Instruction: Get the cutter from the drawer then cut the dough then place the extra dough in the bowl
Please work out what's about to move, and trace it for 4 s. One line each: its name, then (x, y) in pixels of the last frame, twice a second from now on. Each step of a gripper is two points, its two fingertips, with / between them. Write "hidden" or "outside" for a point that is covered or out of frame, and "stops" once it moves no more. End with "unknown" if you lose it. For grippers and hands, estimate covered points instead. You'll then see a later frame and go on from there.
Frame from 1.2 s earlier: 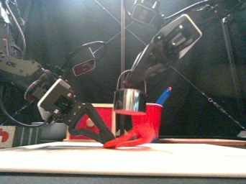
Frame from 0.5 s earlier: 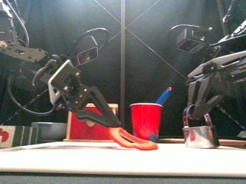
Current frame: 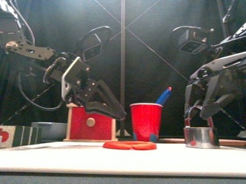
red dough ring: (130, 145) (130, 145) (130, 145) (130, 145) (137, 108) (105, 71) (75, 96) (51, 116) hidden
left gripper: (122, 119)/(125, 115) (123, 133)/(126, 129) (125, 144)/(128, 141) (126, 144)/(129, 141) (132, 91)/(135, 88) (101, 62)/(103, 60) (74, 84)/(77, 81) (57, 99)/(60, 95) (74, 85)/(77, 79)
right gripper: (187, 116)/(204, 118) (173, 96)/(187, 94) (173, 99)/(187, 96) (172, 100)/(186, 97) (169, 98)/(181, 95) (160, 94)/(165, 94) (159, 95)/(164, 95) (156, 91)/(160, 92) (142, 71)/(146, 74)

